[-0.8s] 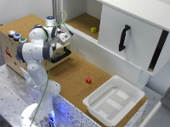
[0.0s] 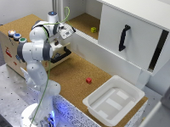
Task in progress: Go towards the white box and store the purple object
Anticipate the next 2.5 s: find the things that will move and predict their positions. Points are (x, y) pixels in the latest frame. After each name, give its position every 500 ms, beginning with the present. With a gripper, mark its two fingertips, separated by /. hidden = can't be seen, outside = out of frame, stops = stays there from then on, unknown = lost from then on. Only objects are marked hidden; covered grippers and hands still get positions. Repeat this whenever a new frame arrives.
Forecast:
small purple block: (57, 43) (63, 43) (70, 43) (77, 49) (85, 58) (97, 69)
gripper: (58, 40)/(55, 41) (64, 36)/(60, 37) (71, 37)/(68, 38) (80, 45)/(76, 45) (88, 54)/(84, 54) (98, 65)/(95, 64)

